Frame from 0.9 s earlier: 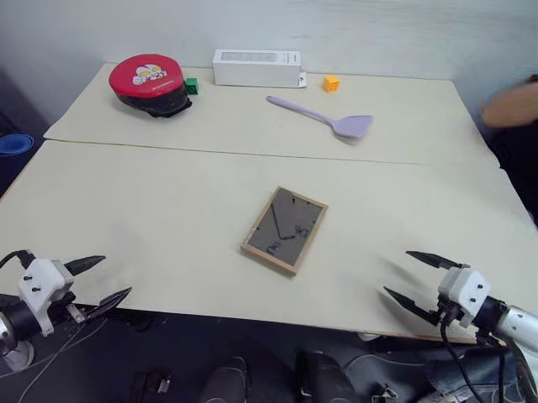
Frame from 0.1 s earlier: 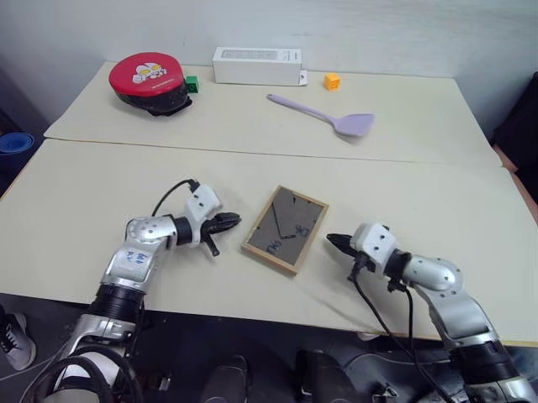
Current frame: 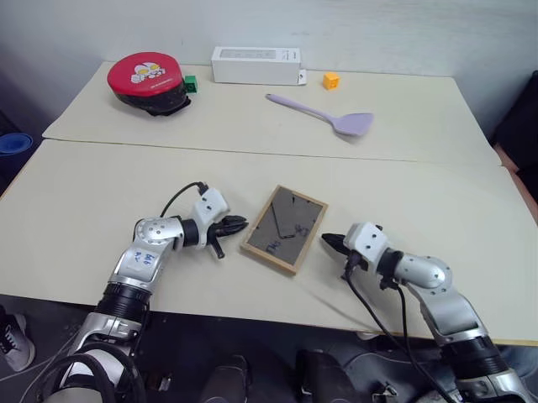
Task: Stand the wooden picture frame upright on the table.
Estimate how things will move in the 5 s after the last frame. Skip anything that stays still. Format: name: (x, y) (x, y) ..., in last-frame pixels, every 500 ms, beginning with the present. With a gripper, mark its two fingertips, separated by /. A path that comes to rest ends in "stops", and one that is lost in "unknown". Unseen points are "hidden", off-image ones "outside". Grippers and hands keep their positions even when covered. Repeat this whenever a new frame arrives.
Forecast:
wooden picture frame: (285, 230) (285, 233) (286, 237) (288, 239) (280, 241) (280, 241) (266, 222) (259, 228) (252, 234) (251, 234) (265, 226)
left gripper: (246, 219)/(249, 223) (240, 237)/(248, 244) (233, 256)/(248, 265) (252, 254)/(267, 253) (268, 257)/(281, 255) (273, 265)/(279, 262) (257, 261)/(263, 256) (250, 264)/(255, 260) (242, 267)/(247, 264) (238, 260)/(244, 257) (250, 242)/(256, 237)
right gripper: (323, 234)/(321, 236) (324, 243)/(322, 245) (324, 252)/(323, 254) (322, 250)/(322, 253) (312, 252)/(311, 255) (311, 251)/(310, 254) (331, 214)/(324, 233) (326, 207)/(319, 238) (321, 199)/(313, 243) (312, 199)/(309, 237) (290, 200)/(293, 219)

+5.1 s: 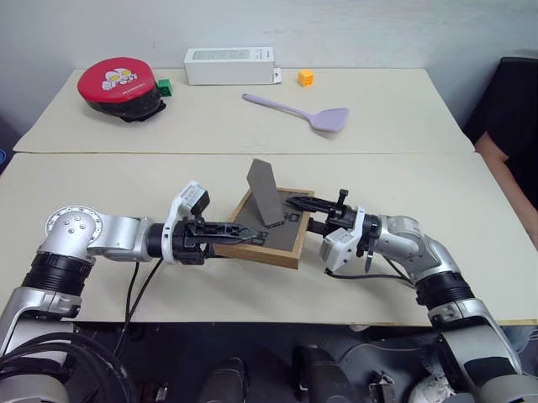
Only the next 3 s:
wooden picture frame: (267, 225) (267, 215) (290, 174) (298, 183) (302, 181) (305, 179) (307, 179)
left gripper: (252, 238)/(258, 233) (200, 226)/(209, 217) (186, 221)/(200, 230) (192, 217)/(207, 231) (191, 217)/(206, 234) (190, 217)/(205, 237) (187, 222)/(203, 242)
right gripper: (286, 200)/(290, 215) (288, 191)/(292, 210) (301, 187)/(290, 200) (308, 200)/(295, 211) (308, 204)/(296, 222) (308, 207)/(296, 233) (315, 217)/(304, 246)

